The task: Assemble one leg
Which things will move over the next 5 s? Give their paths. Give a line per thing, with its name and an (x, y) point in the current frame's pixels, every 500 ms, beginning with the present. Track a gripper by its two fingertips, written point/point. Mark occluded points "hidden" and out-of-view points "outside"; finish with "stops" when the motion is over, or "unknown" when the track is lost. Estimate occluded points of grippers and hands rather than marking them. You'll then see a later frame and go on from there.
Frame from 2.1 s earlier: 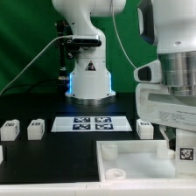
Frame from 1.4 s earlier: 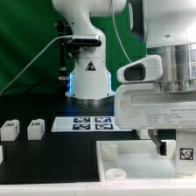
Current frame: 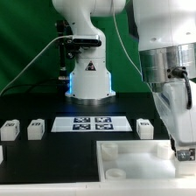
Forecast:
gripper: (178, 151)/(183, 158) (181, 148)/outside (173, 151)/outside (171, 153)/outside (180, 152)/outside (185, 152)/outside (187, 150)/outside (177, 149)/outside (171, 152)/outside (175, 155)/outside (180, 154)/outside

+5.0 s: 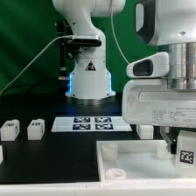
gripper: (180, 154)/outside (181, 153)/(194, 158) (189, 152)/(190, 158) (188, 149)/(191, 162) (184, 145)/outside (173, 148)/outside (179, 150)/outside (184, 149)/outside (192, 149)/(192, 156) (190, 148)/(190, 157) (194, 143)/outside

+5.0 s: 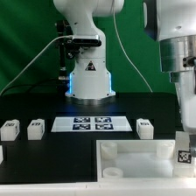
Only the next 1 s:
gripper: (194, 143)/outside outside outside

